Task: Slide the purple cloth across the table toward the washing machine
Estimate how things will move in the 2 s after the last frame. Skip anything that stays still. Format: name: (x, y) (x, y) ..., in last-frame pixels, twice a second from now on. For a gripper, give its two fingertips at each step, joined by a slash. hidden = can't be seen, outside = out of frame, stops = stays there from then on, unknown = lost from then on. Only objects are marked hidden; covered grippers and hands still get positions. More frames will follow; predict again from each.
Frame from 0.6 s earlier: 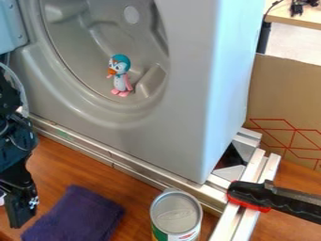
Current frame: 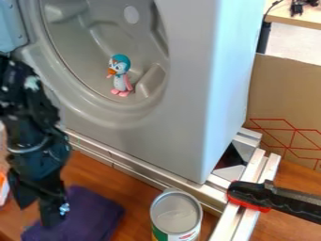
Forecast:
purple cloth: (73, 223) (73, 224) (70, 216) (63, 196) (59, 188)
black robot gripper: (23, 207)/(49, 226) (45, 233)/(71, 238) (48, 230)/(74, 236) (42, 207)/(67, 223) (39, 199)/(64, 214)

